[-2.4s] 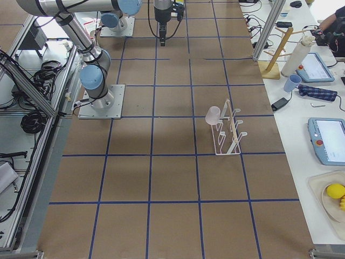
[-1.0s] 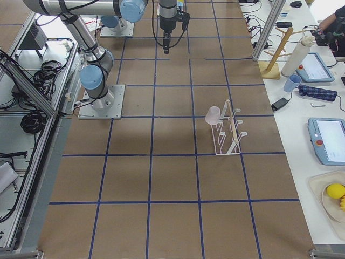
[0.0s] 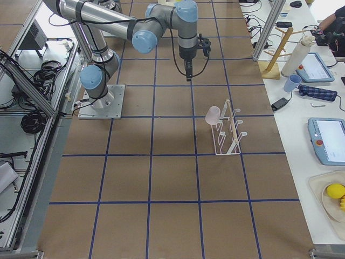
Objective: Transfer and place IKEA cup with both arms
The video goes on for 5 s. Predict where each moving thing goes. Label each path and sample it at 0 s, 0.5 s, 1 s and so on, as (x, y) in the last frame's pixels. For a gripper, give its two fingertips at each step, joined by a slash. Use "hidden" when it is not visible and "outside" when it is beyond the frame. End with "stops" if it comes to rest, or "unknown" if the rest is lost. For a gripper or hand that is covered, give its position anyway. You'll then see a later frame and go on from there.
pale pink cup: (213, 115) (213, 115) (213, 115) (213, 115) (213, 115) (213, 115) (213, 115) (213, 114) (212, 105) (210, 97) (205, 81)
robot's right gripper: (188, 69)/(189, 81) (197, 90)/(203, 103) (204, 101)/(210, 114) (209, 105)/(215, 118) (210, 107)/(216, 119) (210, 107)/(216, 119) (211, 108)/(217, 119) (212, 109)/(217, 118) (215, 105)/(220, 113) (213, 95)/(218, 104) (203, 72)/(207, 81)

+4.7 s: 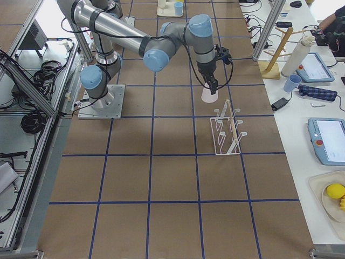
pale pink cup: (210, 93) (201, 72) hidden hidden hidden hidden hidden hidden hidden hidden hidden
robot's left gripper: outside outside outside (175, 1)/outside (177, 4)/outside (180, 3)/outside (182, 3)/outside (180, 5)/outside (181, 4)/outside (182, 2)/outside outside
robot's right gripper: (209, 86)/(214, 95) (200, 62)/(203, 70) (195, 42)/(196, 50) (188, 19)/(187, 29) outside/(186, 11) outside/(184, 7) outside/(184, 3) outside/(182, 1) stops

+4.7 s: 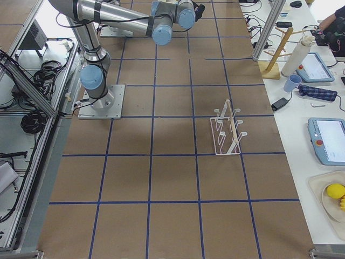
robot's left gripper: (182, 1)/outside outside outside outside (173, 7)/(173, 7) (168, 3)/(168, 3) outside outside (163, 1)/(163, 1) stops
robot's right gripper: outside/(181, 1) outside/(181, 1) outside/(181, 3) outside/(189, 9) (198, 18)/(188, 32) (189, 34)/(179, 47) (181, 38)/(174, 49) (176, 40)/(172, 50) (172, 41)/(168, 51) (173, 40)/(169, 50) (175, 38)/(171, 49)

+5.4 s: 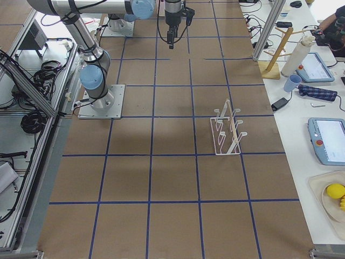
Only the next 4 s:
robot's left gripper: (164, 5)/(164, 5) (164, 5)/(164, 6) (164, 6)/(163, 6) (164, 5)/(163, 6) outside/(164, 2) outside outside outside outside

